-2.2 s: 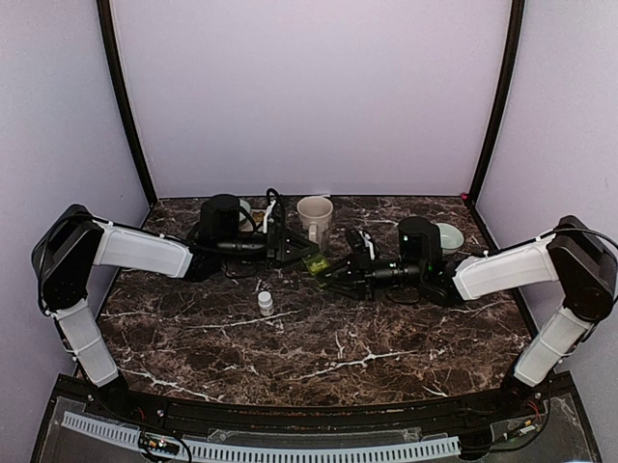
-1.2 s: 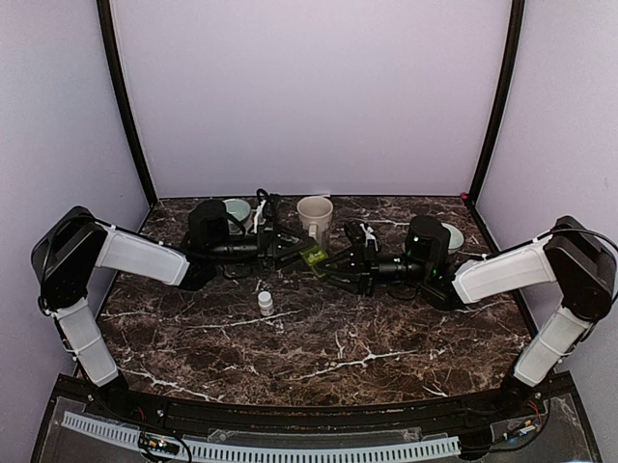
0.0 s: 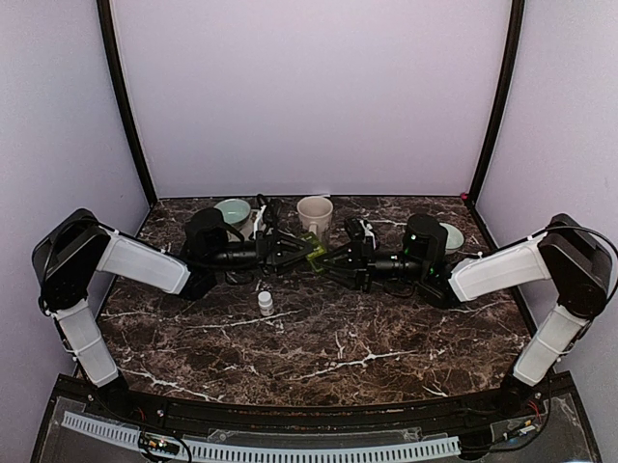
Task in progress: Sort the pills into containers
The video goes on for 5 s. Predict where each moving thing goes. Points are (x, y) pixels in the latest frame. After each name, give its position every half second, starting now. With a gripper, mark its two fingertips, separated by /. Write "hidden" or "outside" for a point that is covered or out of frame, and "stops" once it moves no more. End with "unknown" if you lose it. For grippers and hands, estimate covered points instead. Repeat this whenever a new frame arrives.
robot's right gripper: (317, 263)/(317, 270) (317, 263)/(317, 270) (316, 263)/(317, 272) (326, 251)/(338, 260) (323, 259)/(346, 256) (321, 274)/(344, 264) (314, 276)/(335, 264) (311, 270)/(330, 260) (319, 272)/(330, 265) (318, 270)/(331, 263) (321, 266)/(323, 265)

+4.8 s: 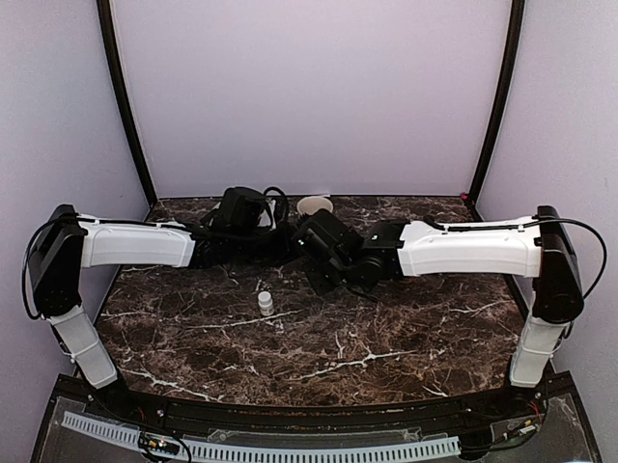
robot's right gripper: (320, 267)/(325, 264) (329, 260)/(330, 260) (337, 259)/(351, 254) (324, 267)/(347, 257) (317, 271)/(340, 260) (316, 277)/(338, 266) (320, 274)/(332, 268) (325, 268)/(333, 264) (325, 267)/(335, 263) (323, 270)/(330, 266) (325, 268)/(325, 268)

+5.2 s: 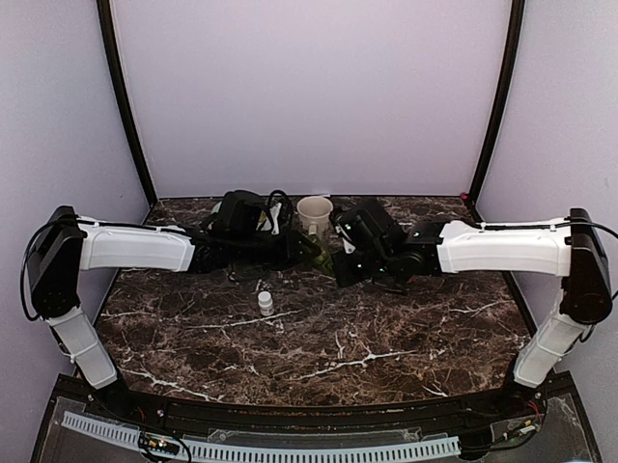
green pill organizer: (320, 254) (333, 260) (334, 257) (334, 256) (335, 256) (335, 256) (337, 258) (340, 260) (338, 267) (337, 259) (337, 259)
robot's left gripper: (313, 256)/(320, 252) (320, 257)/(326, 253) (323, 256)/(330, 253) (323, 257)/(330, 253) (324, 257)/(331, 253) (325, 256)/(332, 253) (329, 254)/(335, 252) (328, 258)/(335, 256) stops
robot's right gripper: (338, 265)/(339, 264) (351, 257)/(365, 253) (334, 271)/(356, 260) (327, 271)/(353, 257) (331, 273)/(350, 262) (331, 272)/(352, 259) (335, 270)/(351, 260) (338, 263)/(355, 253) (335, 270)/(358, 257) (329, 287)/(350, 272) (333, 279)/(349, 268)

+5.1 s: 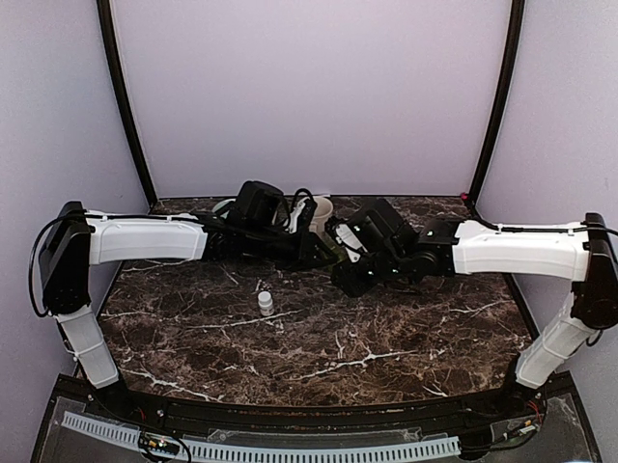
green pill organizer: (337, 258) (338, 258) (341, 261) (343, 264) (342, 266) (343, 268) (344, 270) (335, 283) (323, 296) (315, 296) (315, 294)
robot's left gripper: (329, 262)/(335, 260) (328, 263)/(335, 261) (331, 261)/(337, 258) (335, 259)/(341, 257) (333, 265)/(339, 264) (333, 267)/(339, 265) (330, 267)/(338, 265) (308, 274)/(326, 271) (287, 259)/(304, 257) (266, 271)/(285, 271) (257, 276)/(278, 276)
robot's right gripper: (333, 280)/(349, 269) (334, 281)/(348, 271) (339, 278)/(353, 269) (346, 276)/(357, 269) (355, 270)/(366, 265) (361, 275)/(363, 274) (361, 277)/(362, 276) (356, 279)/(357, 279) (342, 300)/(343, 300) (330, 299)/(331, 299) (329, 294)/(335, 294)

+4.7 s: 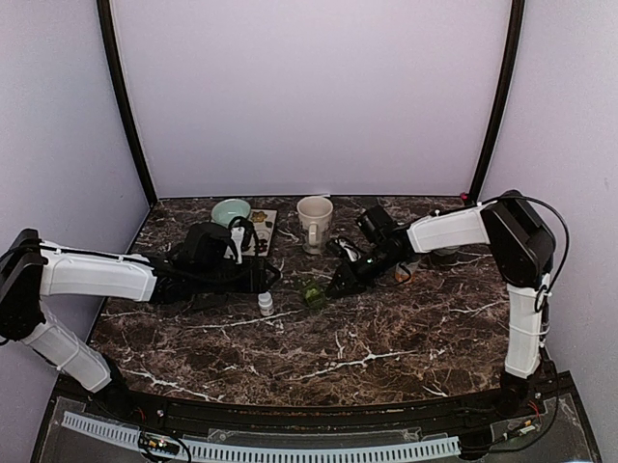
robot's left gripper: (258, 274)/(279, 274) (254, 279)/(275, 279) (251, 280)/(273, 281) (256, 273)/(277, 275) (269, 268)/(289, 270) (288, 272)/(305, 275) (295, 278)/(310, 282) (295, 283)/(310, 287) stops
robot's right gripper: (328, 294)/(331, 294) (331, 292)/(340, 292) (330, 280)/(342, 276) (320, 280)/(327, 276) (311, 289)/(318, 285) (312, 292)/(318, 288) (311, 295)/(318, 291) (311, 294)/(317, 290) (309, 293)/(317, 288) (313, 293)/(325, 288) (317, 280)/(330, 278)

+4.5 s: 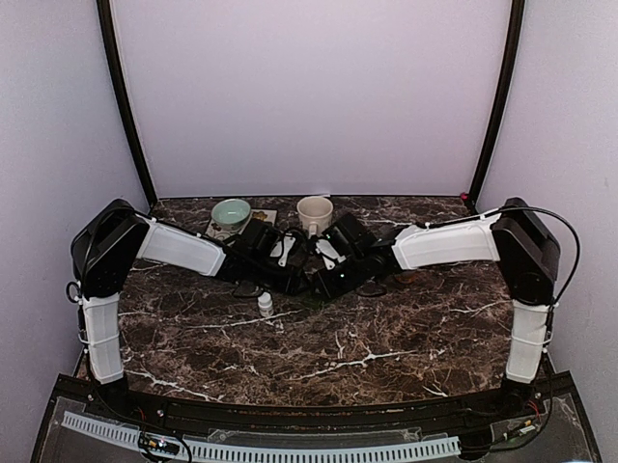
robot's left gripper: (295, 283)/(310, 287) (296, 285)/(310, 288) (297, 286)/(308, 289) (295, 281)/(309, 284) (265, 249)/(288, 251) (225, 219)/(258, 225) (211, 218)/(242, 222) (195, 248)/(228, 245) (183, 264)/(215, 258) stops
robot's right gripper: (313, 292)/(326, 287) (317, 280)/(330, 278) (318, 290)/(330, 288) (326, 275)/(341, 273) (318, 258)/(337, 250) (311, 212)/(353, 200) (272, 195)/(300, 184) (241, 260)/(265, 243) (246, 286)/(268, 271) (252, 298)/(271, 287) (257, 297)/(274, 289)

